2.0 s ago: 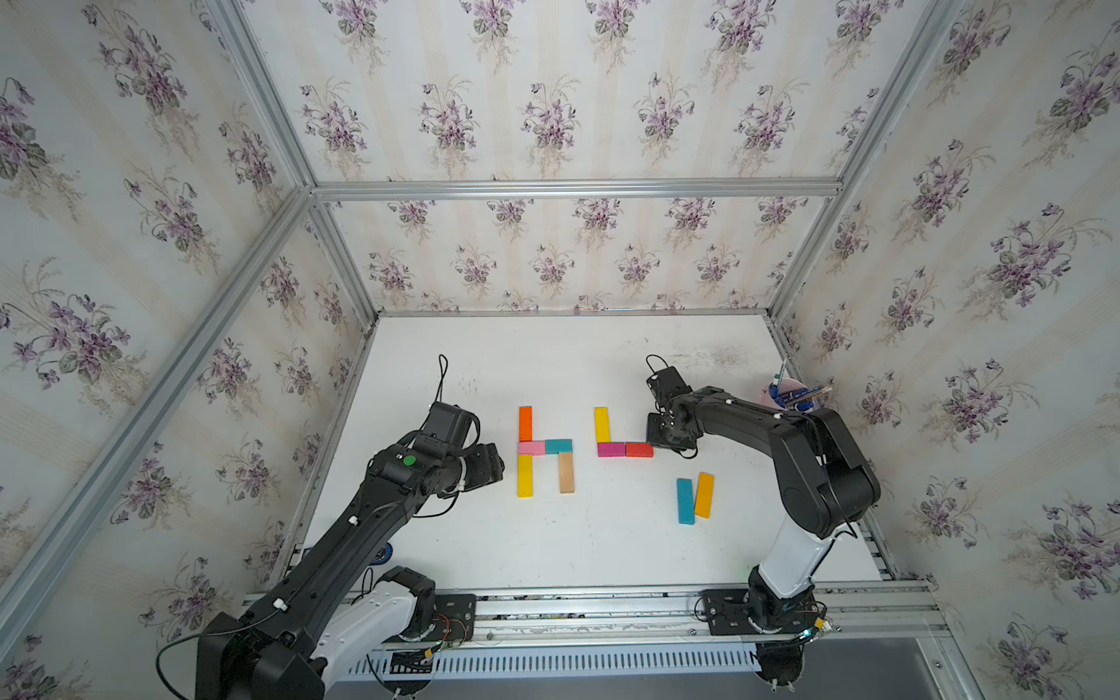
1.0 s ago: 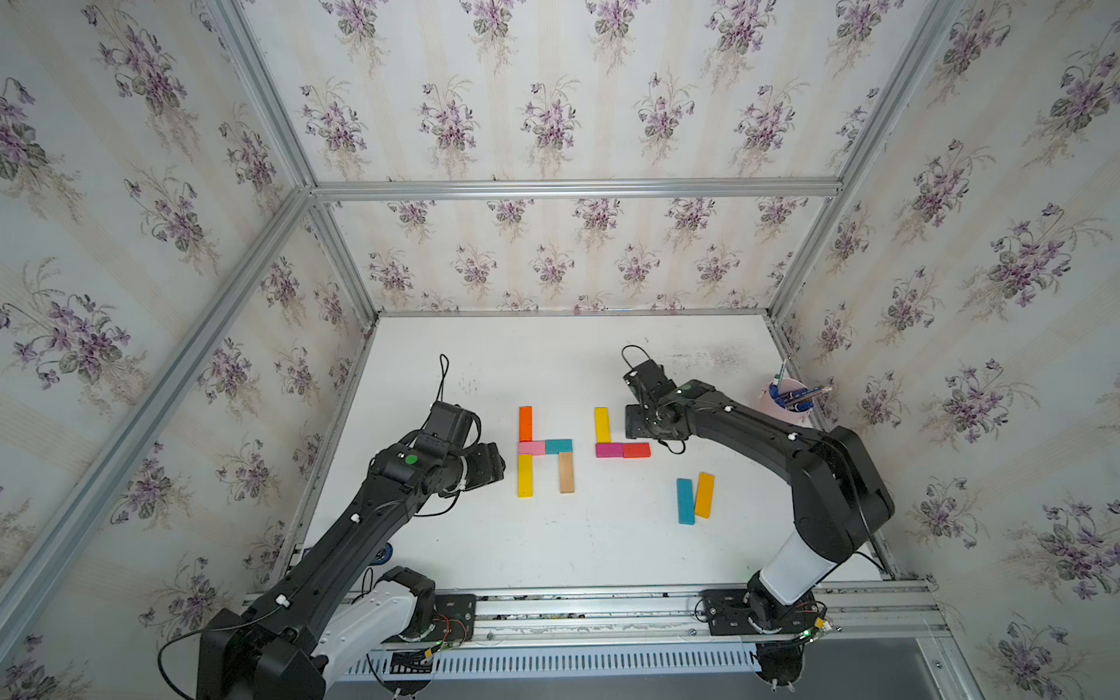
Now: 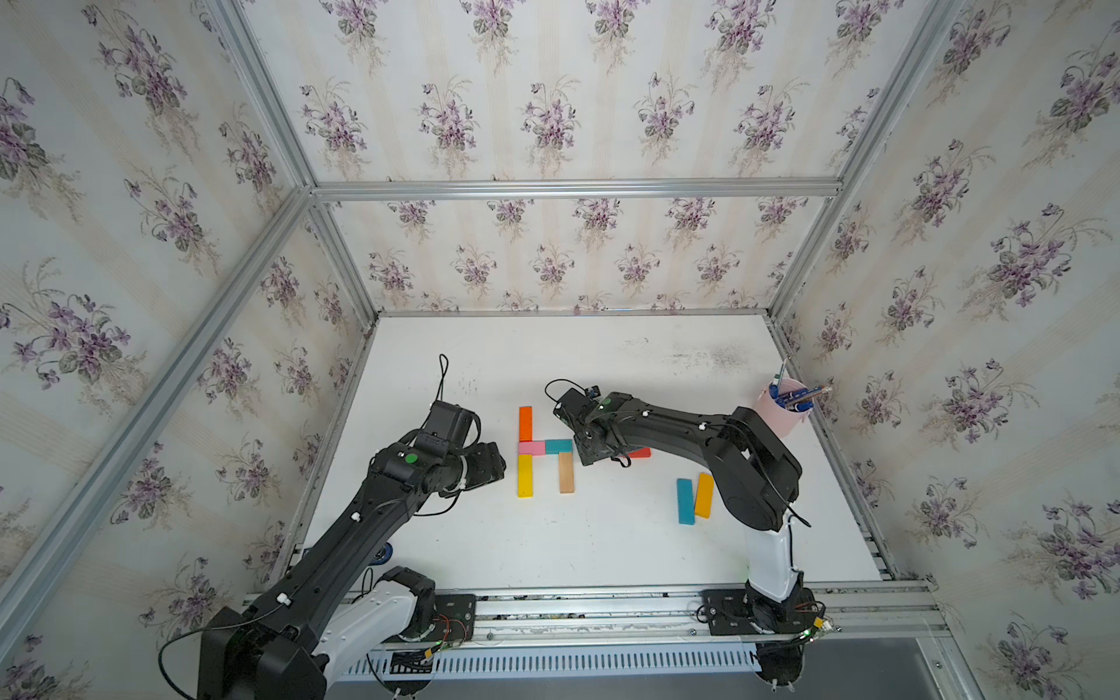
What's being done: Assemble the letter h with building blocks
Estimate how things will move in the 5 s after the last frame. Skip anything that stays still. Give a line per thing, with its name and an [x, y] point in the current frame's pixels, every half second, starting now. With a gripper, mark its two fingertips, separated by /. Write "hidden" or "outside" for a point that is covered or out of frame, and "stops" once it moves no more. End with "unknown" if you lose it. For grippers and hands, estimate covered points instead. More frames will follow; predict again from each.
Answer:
long teal block: [686, 501] [686, 501] [686, 501] [686, 501] [686, 501] [686, 501] [685, 501] [675, 505] [639, 511] [614, 497] hidden
robot's right gripper: [594, 450]/[631, 438] [598, 449]/[633, 438] [606, 433]/[643, 429] [625, 435]/[660, 445] [619, 435]/[651, 446] [617, 435]/[649, 446] [646, 445]/[678, 453] [662, 494]/[694, 501] [629, 499]/[640, 499] [599, 498]/[623, 498] [604, 503]/[615, 503]

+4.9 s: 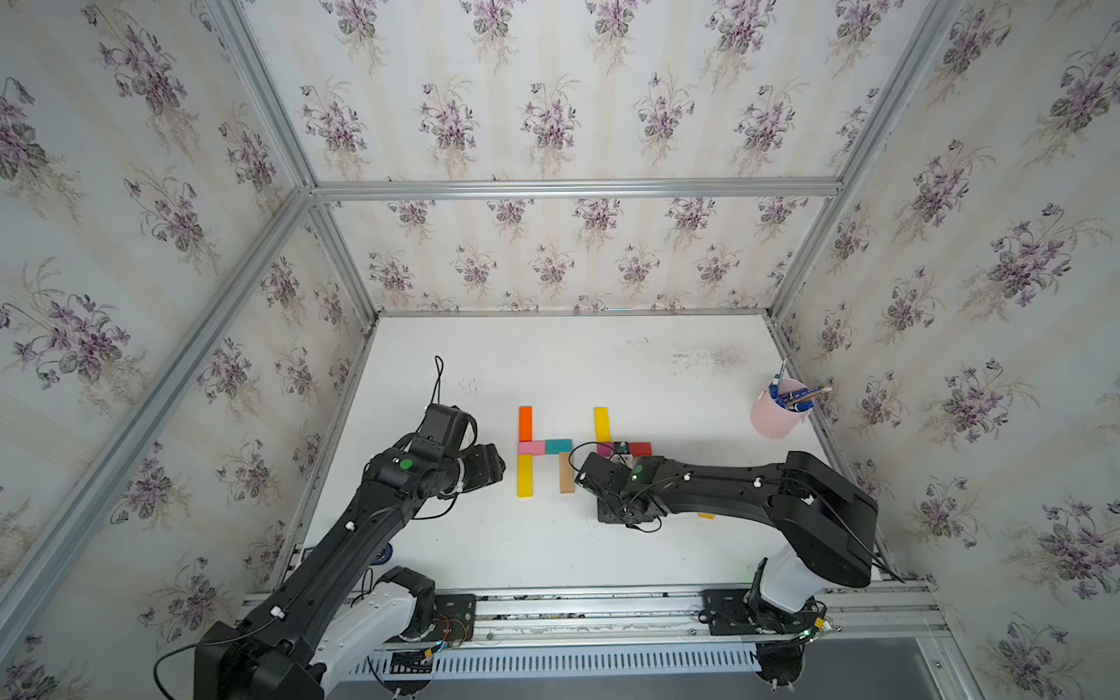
long light orange block: [705, 497] [705, 497] [705, 497] [705, 497] [705, 497] [705, 497] [705, 497] [705, 497] [689, 494] [664, 489] [649, 485]
robot's right gripper: [613, 509]/[622, 509] [595, 494]/[606, 494] [594, 490]/[612, 491] [592, 488]/[615, 488] [600, 484]/[612, 484] [601, 482]/[612, 483] [593, 481]/[619, 481] [667, 465]/[704, 478] [693, 492]/[705, 496] [649, 484]/[660, 485] [641, 487]/[663, 488]

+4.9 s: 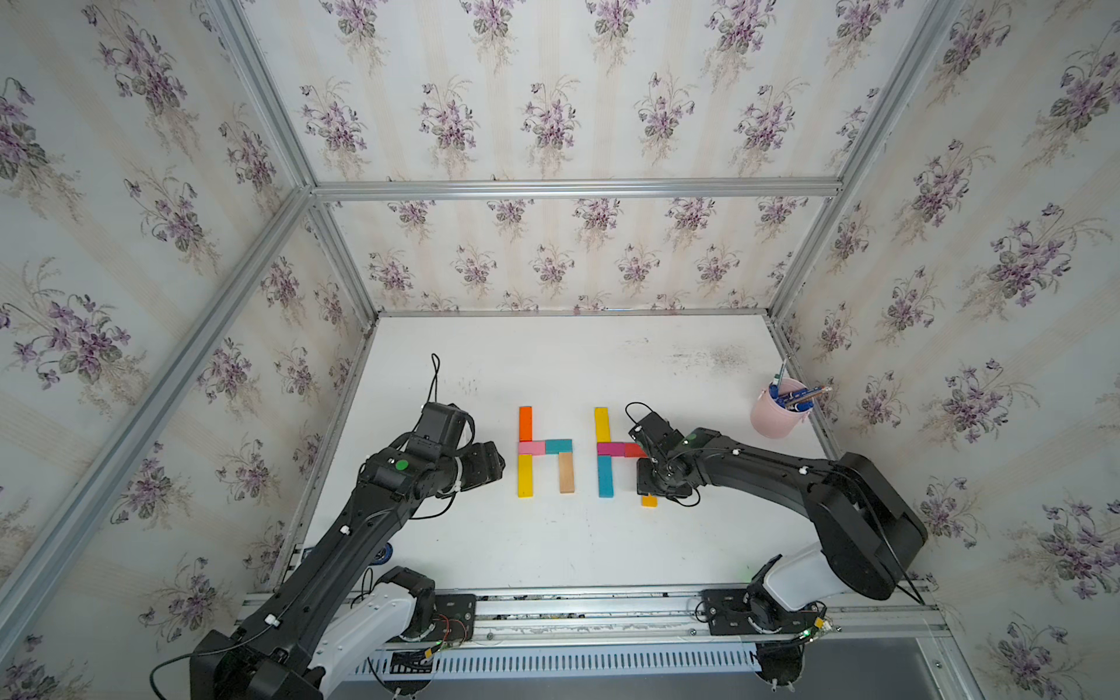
robot's right gripper: [640, 485]/[663, 487] [643, 489]/[655, 490] [641, 484]/[653, 484] [644, 483]/[656, 483] [644, 483]/[656, 483] [637, 482]/[661, 483] [631, 471]/[664, 473] [627, 467]/[653, 469] [634, 473]/[657, 474] stops

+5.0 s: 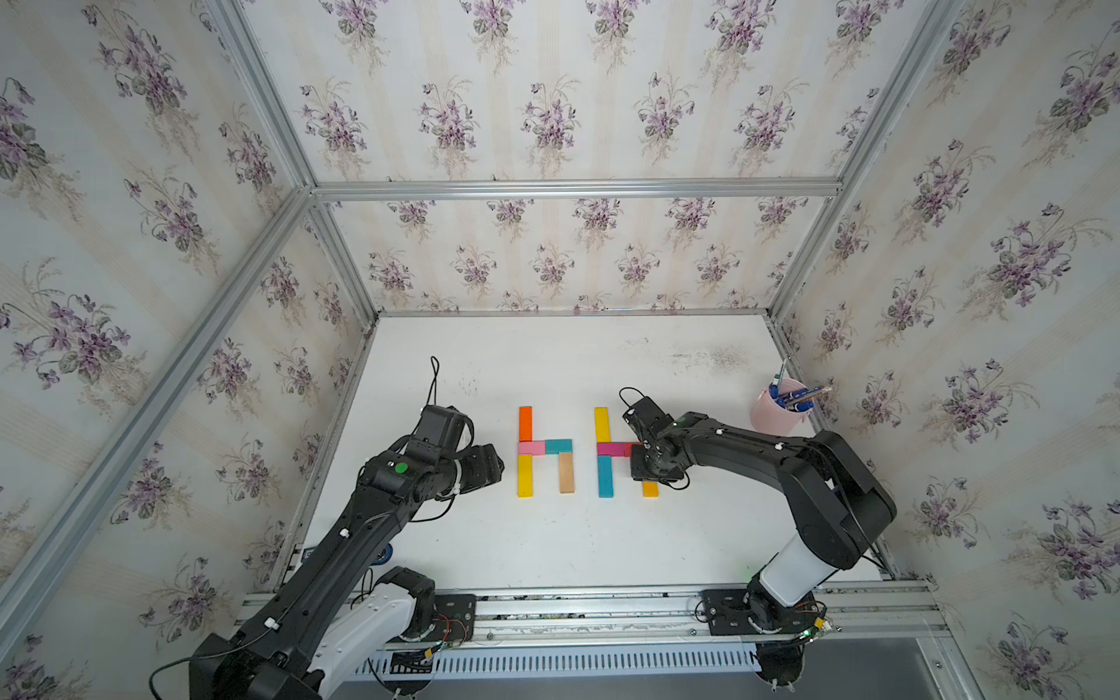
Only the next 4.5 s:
robot's left gripper: [470, 477]/[503, 466] [470, 478]/[503, 467] [470, 478]/[503, 467] [462, 452]/[505, 438] [376, 399]/[434, 382] [365, 438]/[412, 418] [402, 418]/[446, 408] [418, 409]/[461, 404] stops
robot's right gripper: [637, 472]/[655, 473] [638, 471]/[656, 471] [639, 471]/[657, 471] [640, 411]/[675, 415] [691, 412]/[734, 420] [756, 428]/[799, 450] [741, 422]/[782, 438] [717, 397]/[759, 403] [712, 397]/[753, 400] [709, 396]/[750, 398]

